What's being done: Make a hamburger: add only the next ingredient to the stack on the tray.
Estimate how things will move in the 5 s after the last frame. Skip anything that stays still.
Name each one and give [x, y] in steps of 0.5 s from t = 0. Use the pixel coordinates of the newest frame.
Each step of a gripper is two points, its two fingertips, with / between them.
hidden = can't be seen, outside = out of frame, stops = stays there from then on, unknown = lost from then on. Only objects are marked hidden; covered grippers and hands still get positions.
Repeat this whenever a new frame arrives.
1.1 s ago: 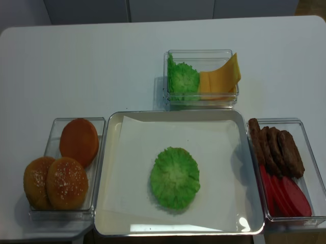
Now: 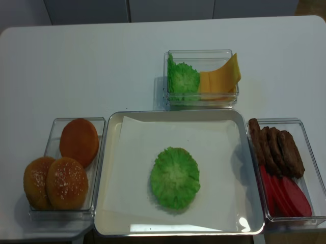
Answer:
red tomato slice: [267, 190] [267, 190] [267, 190] [267, 190] [267, 190] [266, 190] [265, 190] [262, 178] [256, 160] [248, 143] [208, 150]
black robot gripper: outside outside outside [286, 178]/[305, 192] [258, 182]/[272, 185] [259, 184]/[272, 186] [262, 182]/[271, 184] [261, 172]/[268, 173] [257, 156]/[264, 158] [251, 142]/[257, 144] [207, 151]/[213, 151]

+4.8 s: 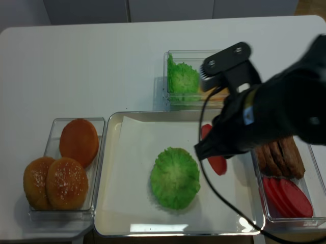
red tomato slice: [214, 149] [200, 151] [190, 155] [187, 159] [179, 174] [177, 177] stops
black robot gripper: [213, 149]/[219, 150] [197, 153]/[203, 152] [186, 158]/[192, 156] [184, 162]/[190, 162] [168, 161]/[180, 182] [196, 129]/[207, 157] [271, 127]/[280, 160] outside outside outside outside

